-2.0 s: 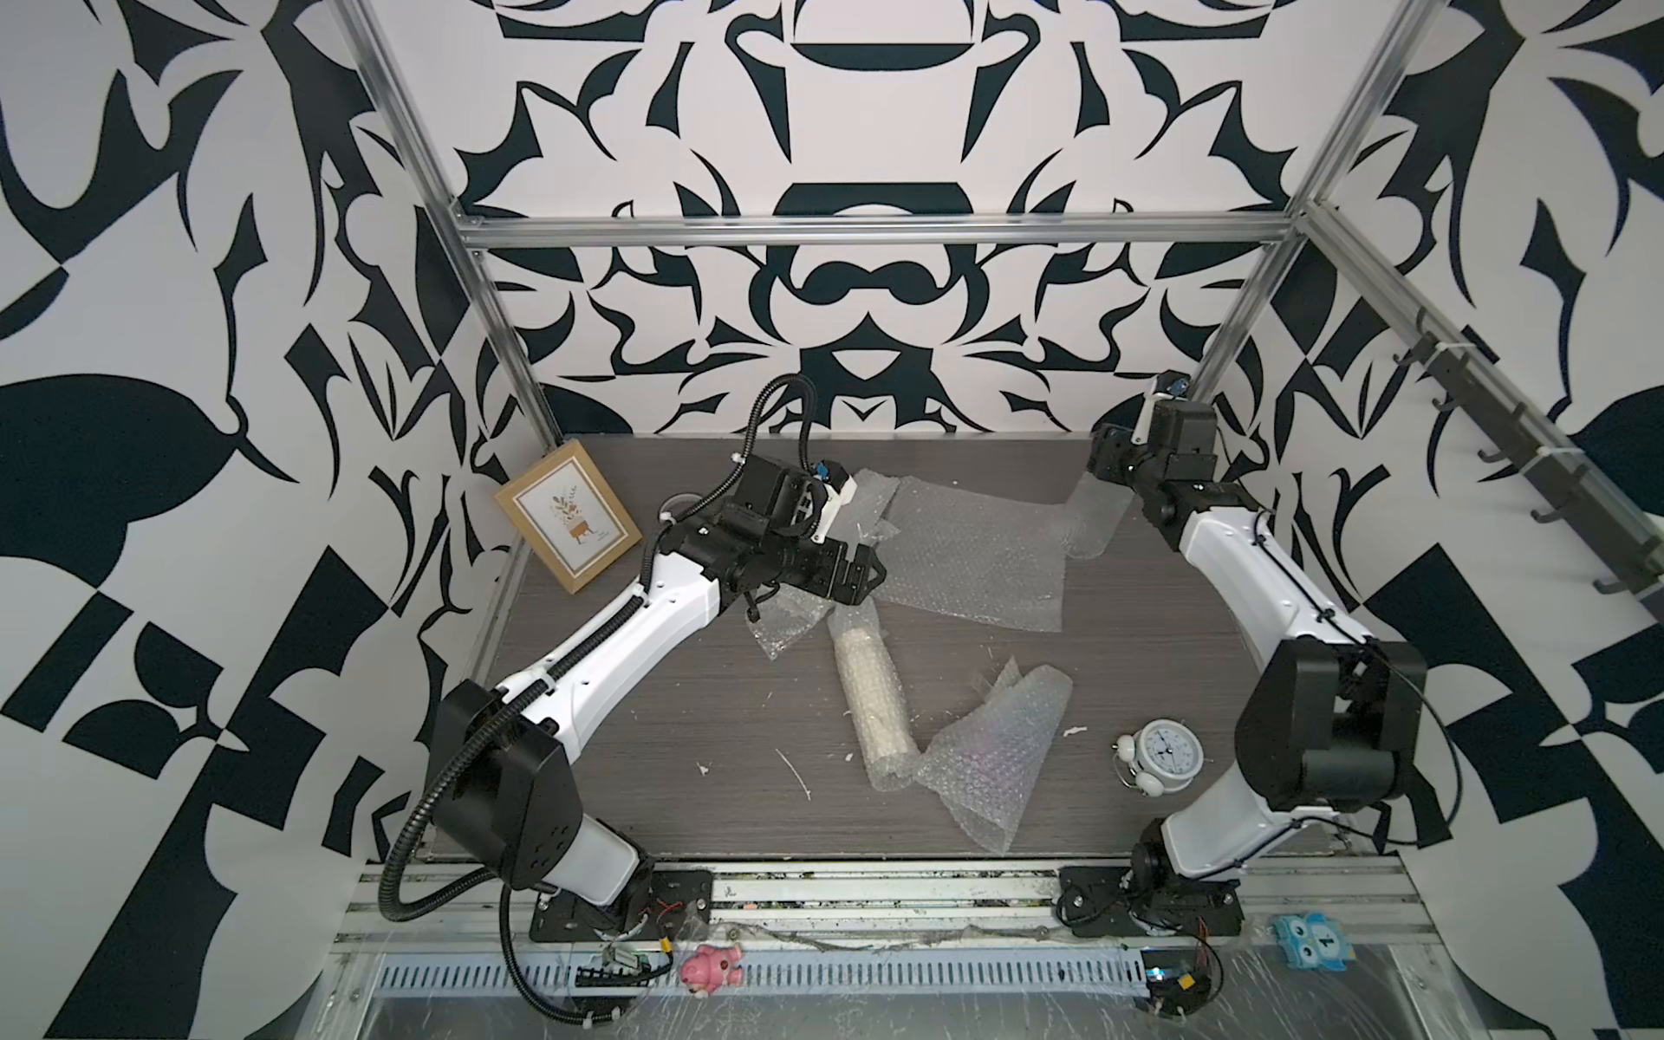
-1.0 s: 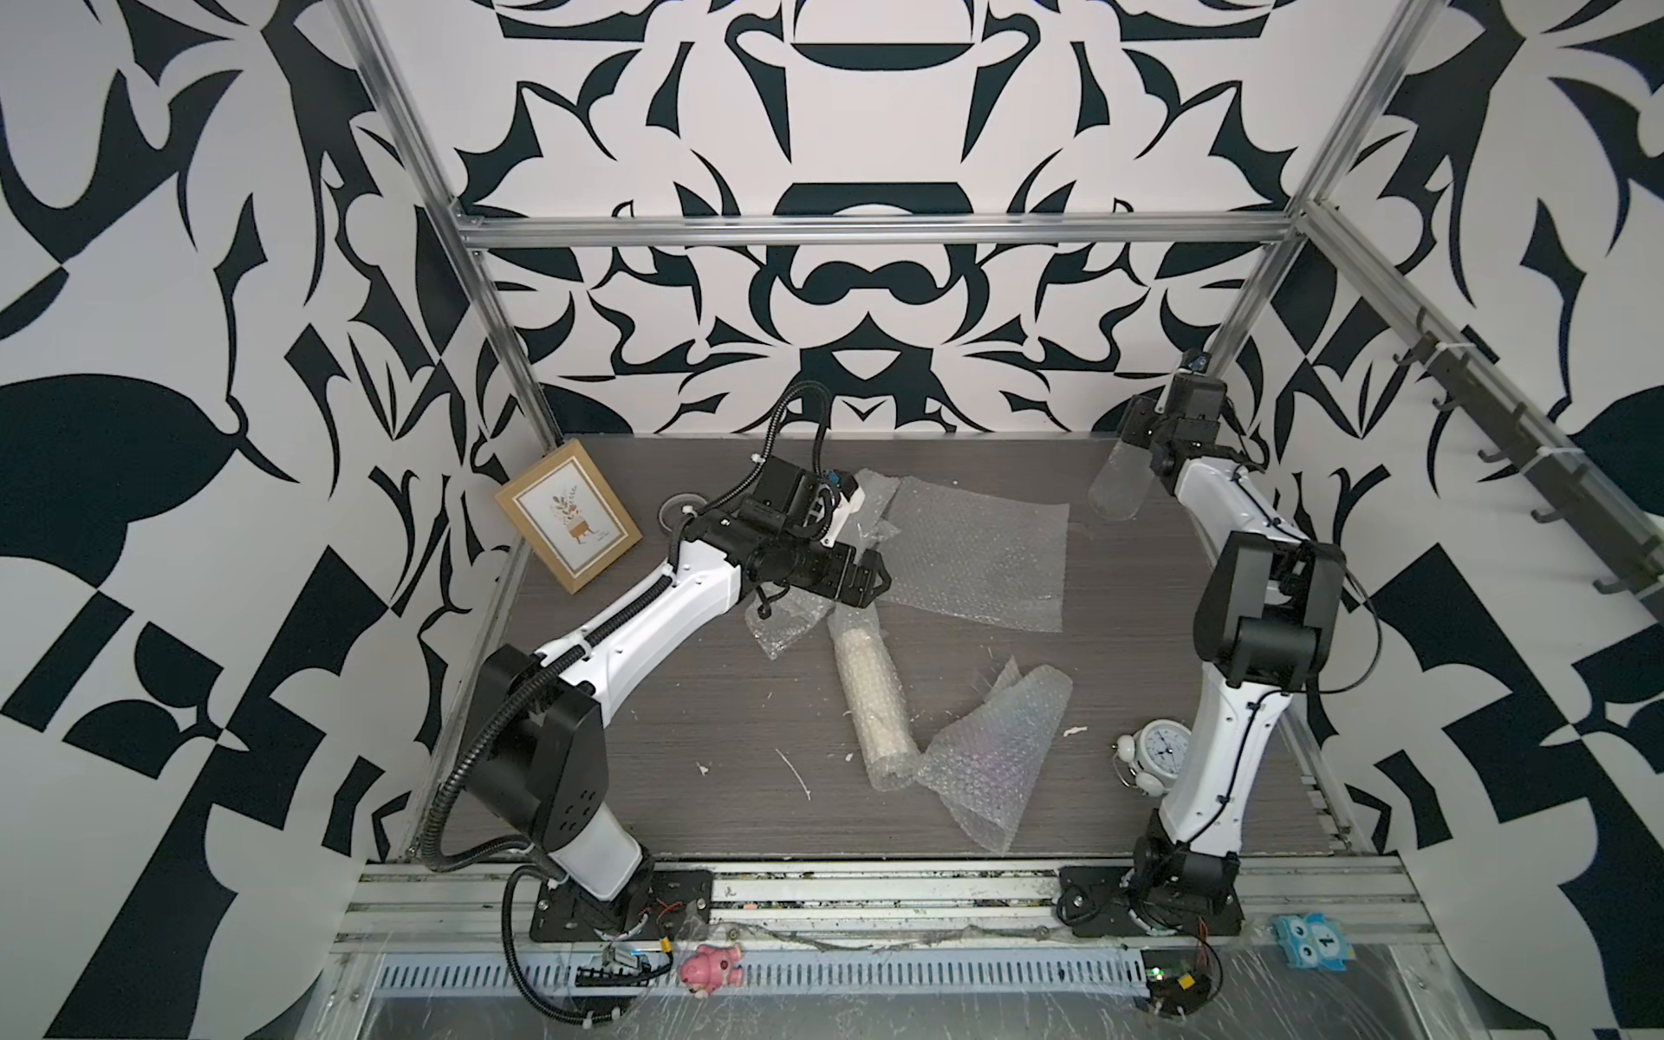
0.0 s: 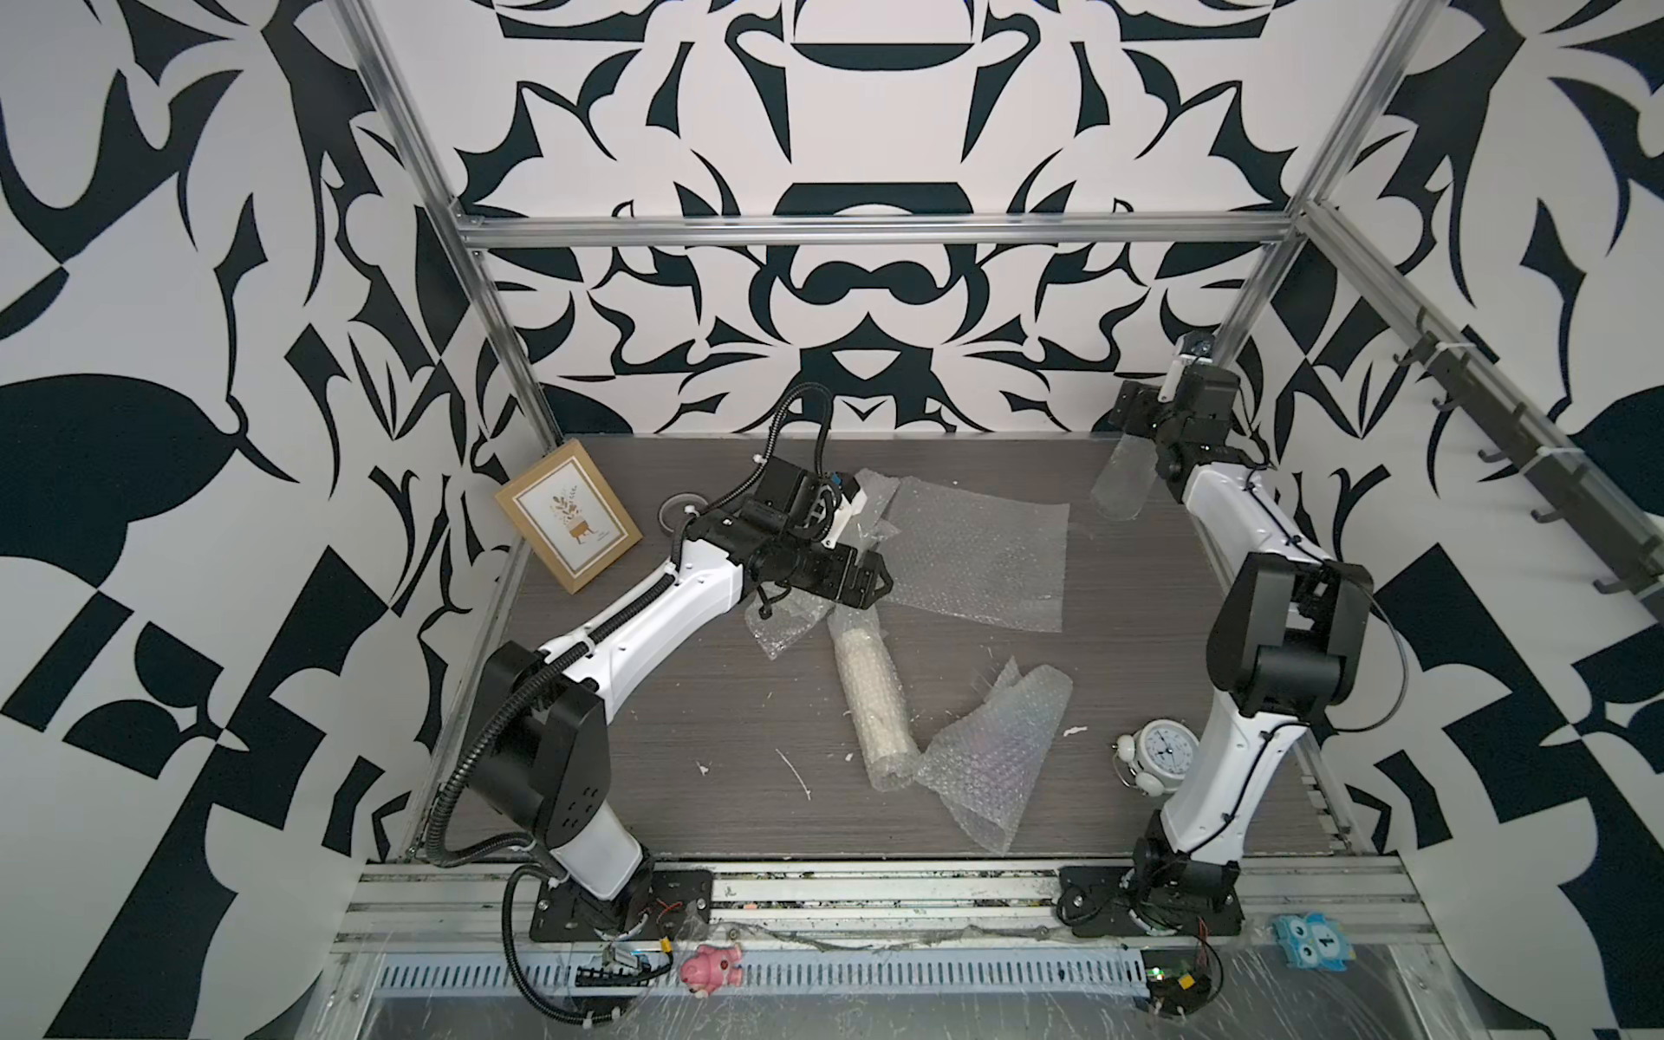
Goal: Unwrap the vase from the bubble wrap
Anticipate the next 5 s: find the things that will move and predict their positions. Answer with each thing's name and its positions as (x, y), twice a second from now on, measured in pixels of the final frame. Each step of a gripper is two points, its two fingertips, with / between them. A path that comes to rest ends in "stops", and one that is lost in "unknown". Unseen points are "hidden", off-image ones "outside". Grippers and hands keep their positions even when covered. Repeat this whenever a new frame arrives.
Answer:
purple and blue vase: (996, 746) (996, 746) (996, 746) (996, 746) (996, 746) (994, 746) (985, 738) (983, 732) (983, 724) (976, 707) (965, 664)
bubble wrap sheet: (993, 751) (993, 751) (993, 751) (993, 751) (993, 751) (991, 751) (980, 743) (978, 739) (975, 732) (970, 712) (960, 669)
right gripper: (1115, 411)/(1144, 432) (1074, 437)/(1089, 463) (1009, 510)/(1024, 539) (1023, 610)/(1051, 643) (1023, 682)/(1063, 716) (997, 700)/(1043, 740) (972, 696)/(1019, 737) (973, 690)/(1010, 725) (975, 681)/(1003, 708) (966, 663)/(991, 686) (957, 619)/(977, 639)

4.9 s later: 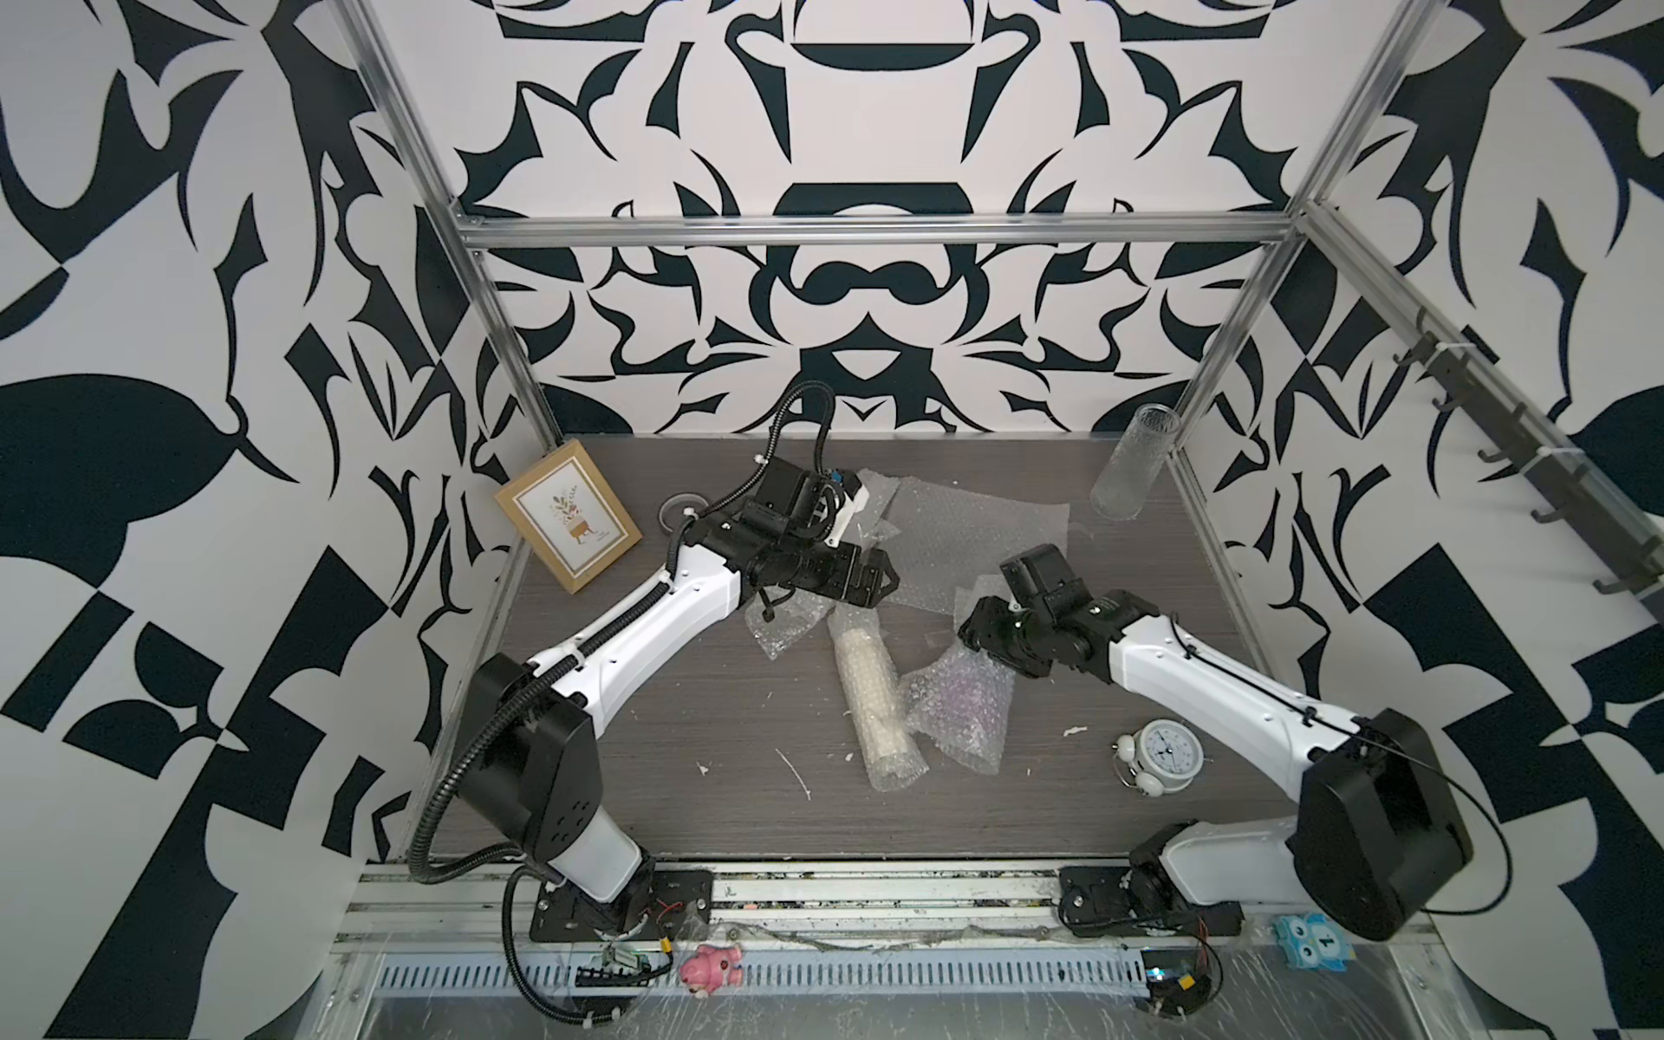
purple and blue vase: (967, 676) (957, 616) (957, 620) (957, 623) (965, 636) (965, 640) (974, 639) (998, 637) (1010, 633) (1022, 630) (1024, 629)
bubble wrap sheet: (962, 681) (952, 619) (953, 619) (954, 619) (964, 625) (963, 627) (975, 627) (1001, 627) (1013, 627) (1025, 627) (1027, 627)
left gripper: (889, 593)/(900, 575) (889, 593)/(900, 575) (889, 593)/(898, 575) (889, 593)/(897, 575) (871, 581)/(881, 562) (852, 566)/(860, 545) (855, 566)/(862, 546) (866, 569)/(871, 551) (886, 572)/(892, 555) (906, 574)/(914, 558) (910, 578)/(918, 562)
right gripper: (959, 632)/(980, 653) (946, 569)/(965, 585) (946, 559)/(962, 573) (946, 548)/(960, 561) (927, 566)/(937, 582) (917, 606)/(930, 620) (949, 609)/(960, 623) (1001, 598)/(1009, 614) (1018, 596)/(1026, 612) (1034, 593)/(1044, 611) (1018, 593)/(1027, 613)

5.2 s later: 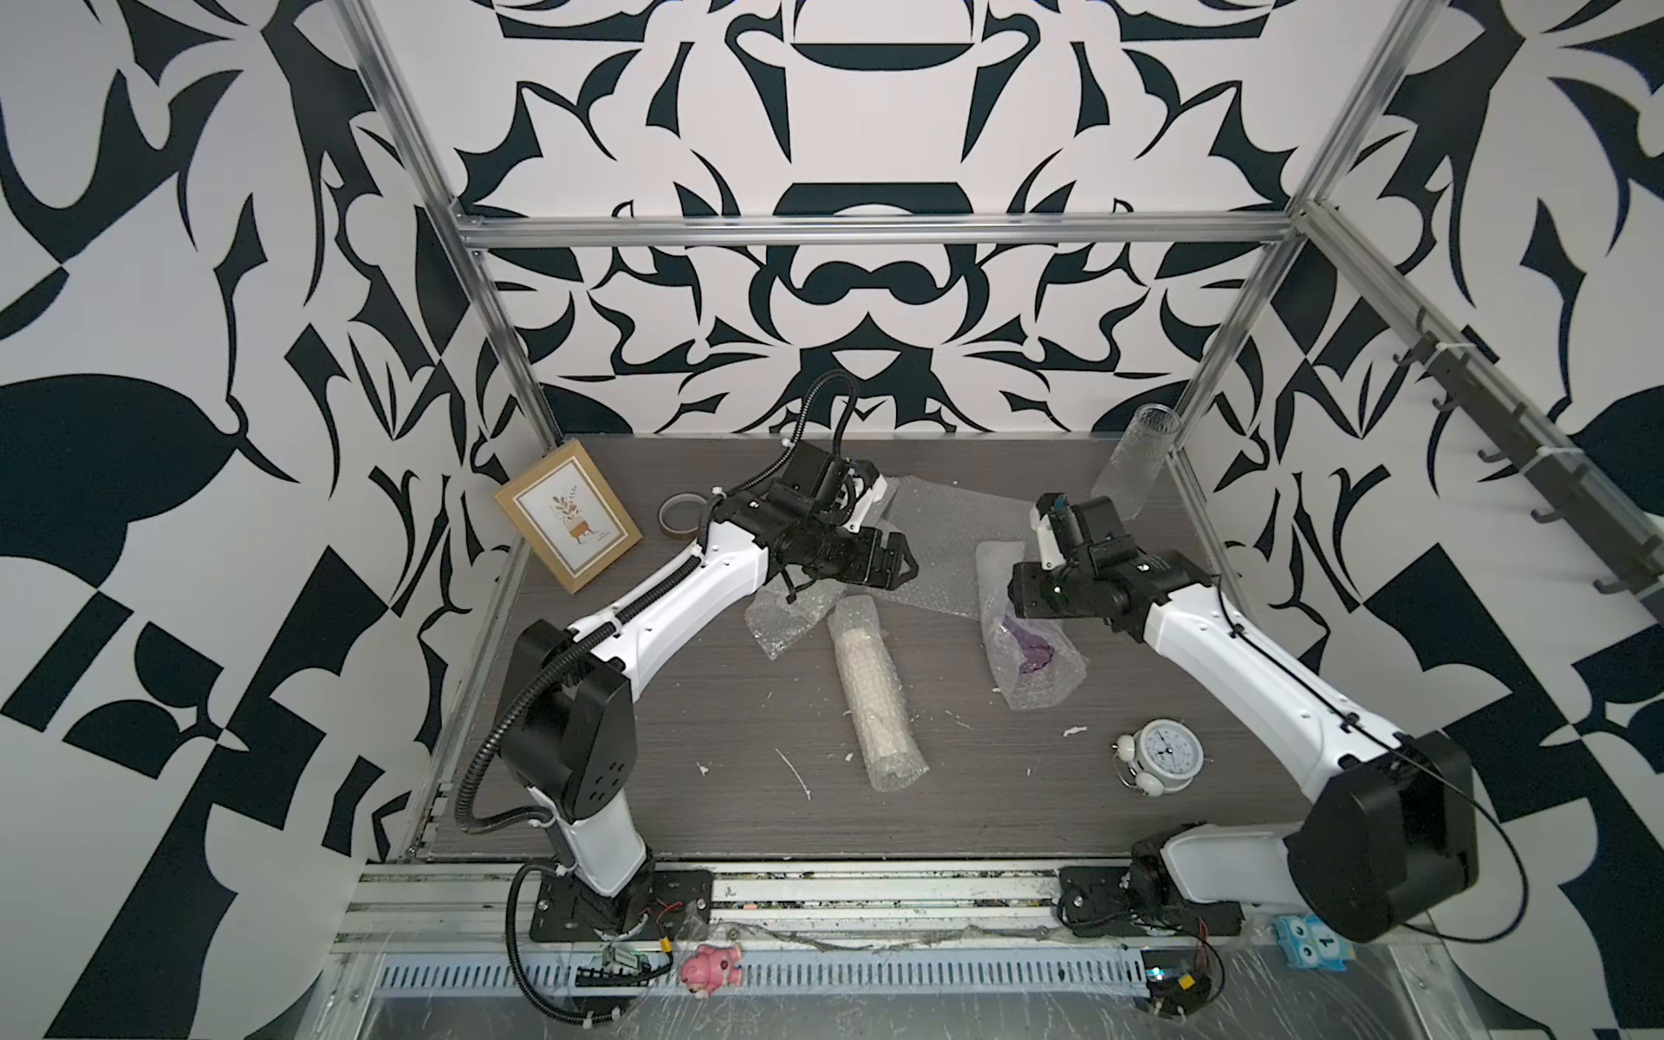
right gripper: (1009, 593)/(1017, 614) (1033, 598)/(1039, 616) (1058, 603)/(1061, 619) (1047, 597)/(1047, 614) (1027, 594)/(1027, 612) (1005, 595)/(1005, 616) (1022, 555)/(1026, 578) (1028, 545)/(1039, 565) (1022, 568)/(1035, 582) (995, 576)/(1008, 591) (1004, 563)/(1016, 580)

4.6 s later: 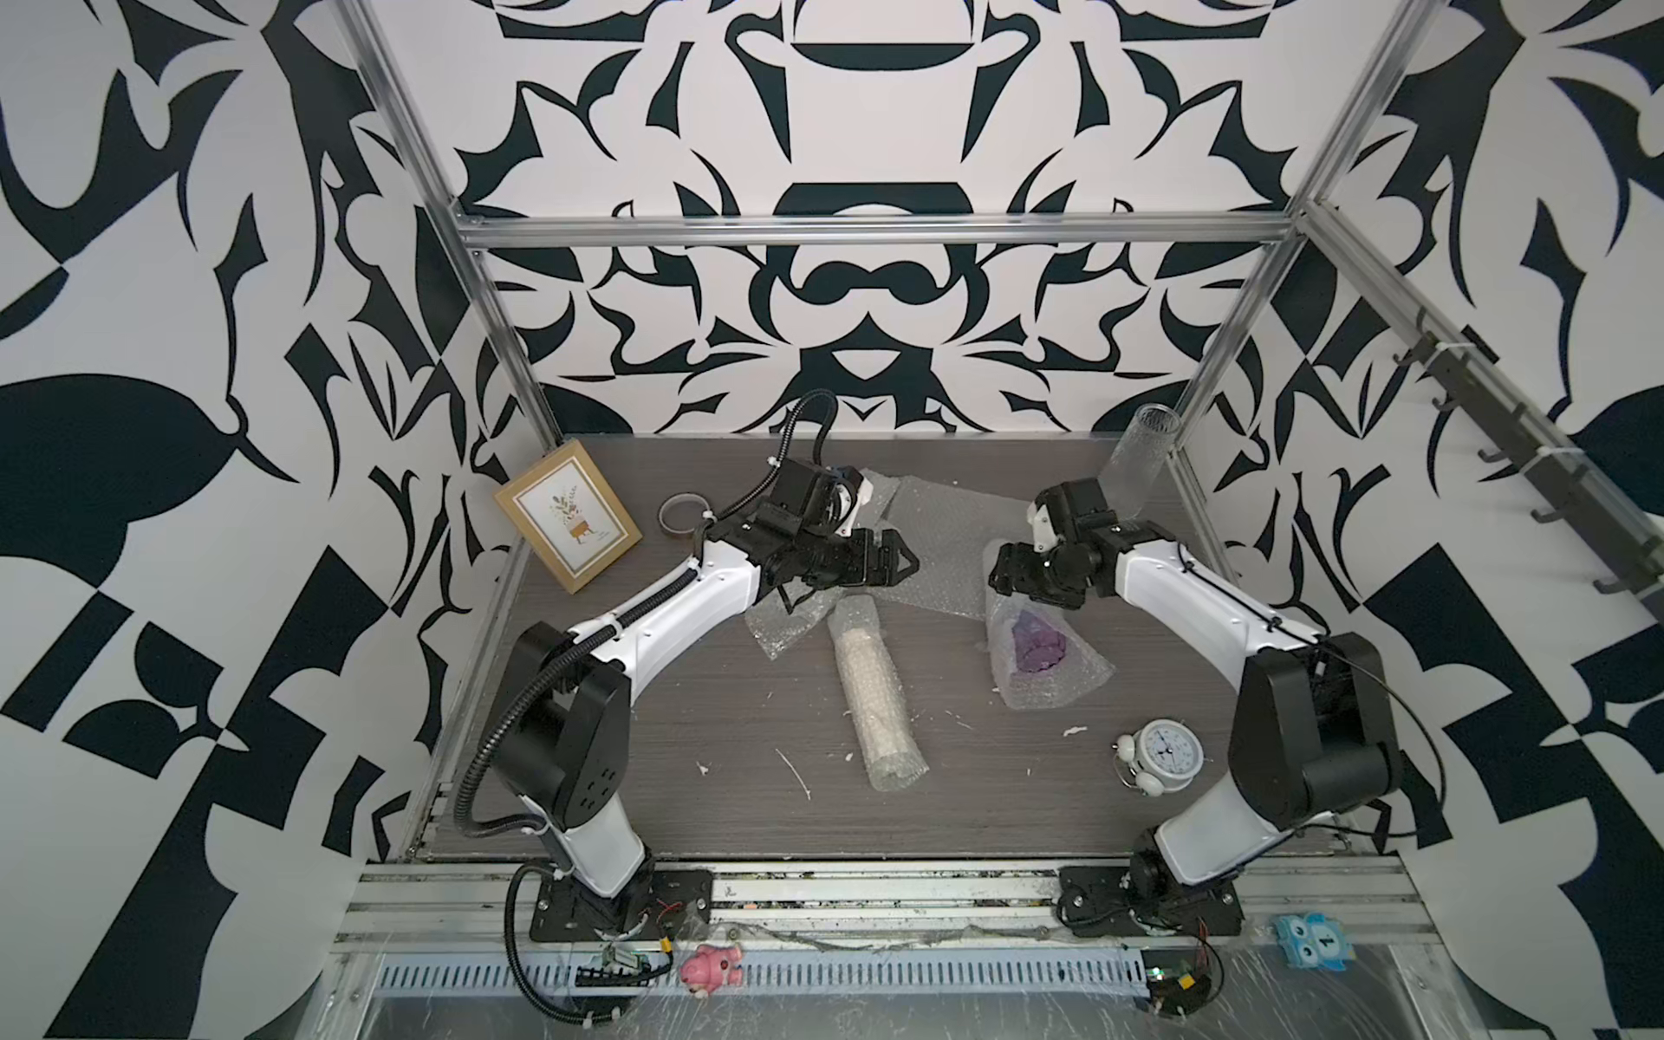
left gripper: (913, 575)/(920, 559) (911, 573)/(919, 558) (910, 572)/(918, 556) (949, 587)/(958, 572) (988, 603)/(998, 587) (1000, 603)/(1010, 588) (999, 620)/(1009, 604) (996, 650)/(1006, 635) stops
right gripper: (988, 577)/(1001, 593) (1008, 559)/(1019, 577) (1027, 541)/(1037, 562) (1046, 564)/(1060, 584) (1065, 588)/(1082, 607) (1039, 585)/(1057, 601) stops

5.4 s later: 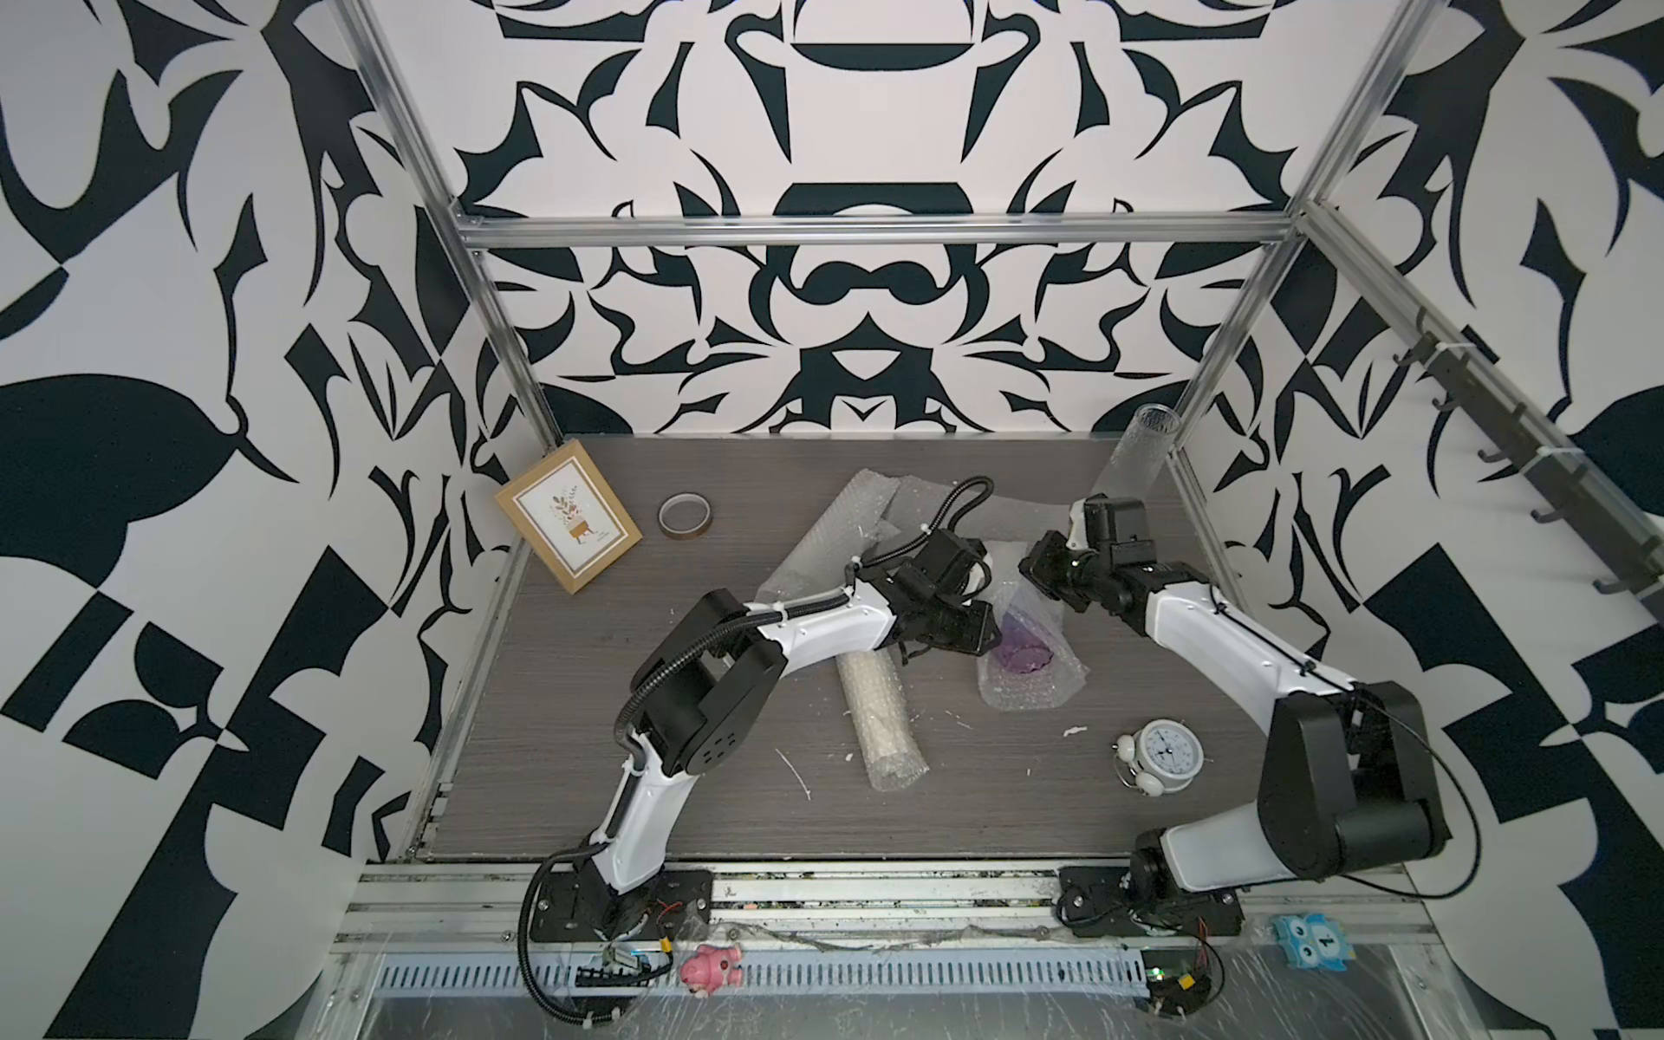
left gripper: (993, 647)/(1001, 632) (978, 663)/(985, 645) (969, 639)/(977, 621) (944, 624)/(952, 606) (936, 618)/(943, 599) (916, 600)/(926, 579) (874, 589)/(889, 566) (850, 608)/(868, 582) (848, 604)/(866, 578) stops
right gripper: (1019, 564)/(1035, 582) (993, 556)/(1009, 575) (956, 548)/(972, 566) (916, 506)/(929, 525) (924, 498)/(934, 518) (962, 512)/(969, 532) (994, 548)/(1009, 561) (982, 575)/(1014, 575) stops

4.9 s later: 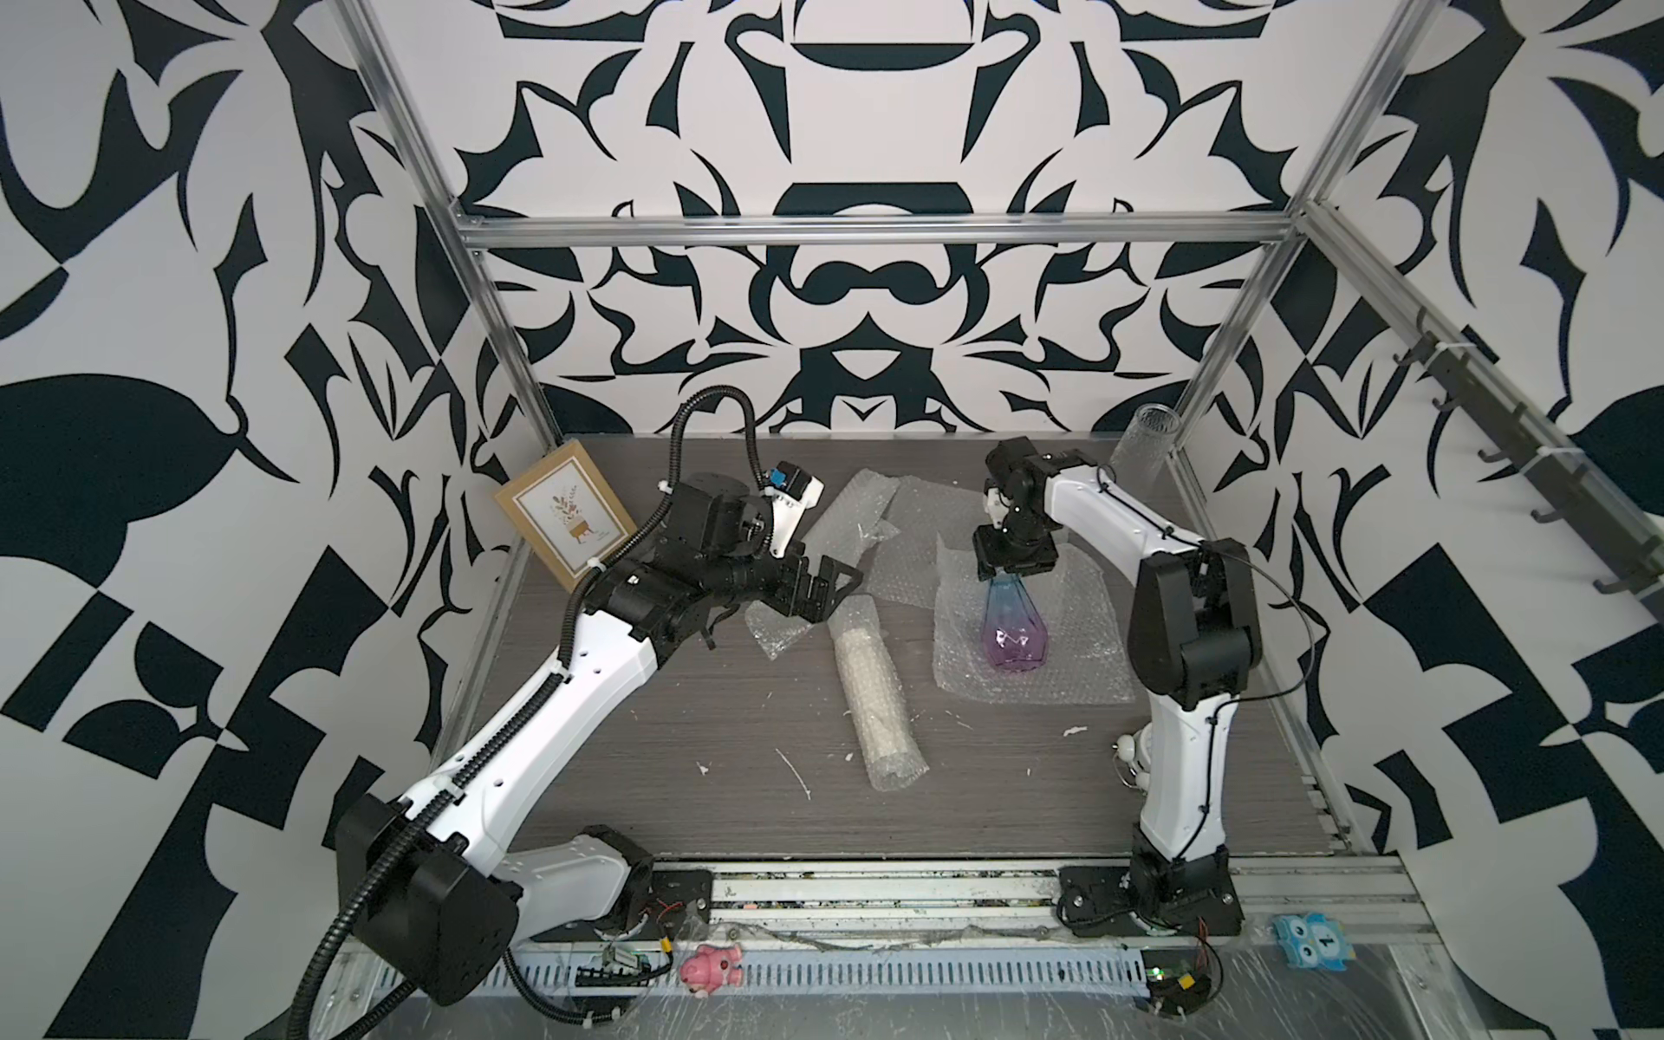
purple and blue vase: (1011, 619) (1009, 632) (1010, 645) (1014, 662) (1043, 640) (1098, 602) (1151, 568) (1160, 541) (1162, 532) stops
right gripper: (983, 572)/(1019, 572) (985, 580)/(1017, 582) (996, 594)/(1020, 605) (1010, 614)/(1026, 643) (1036, 599)/(1052, 634) (1087, 564)/(1103, 594) (1142, 531)/(1165, 551) (1150, 505)/(1176, 523) (1151, 495)/(1181, 513) (1151, 480)/(1184, 499) (1160, 458)/(1188, 478)

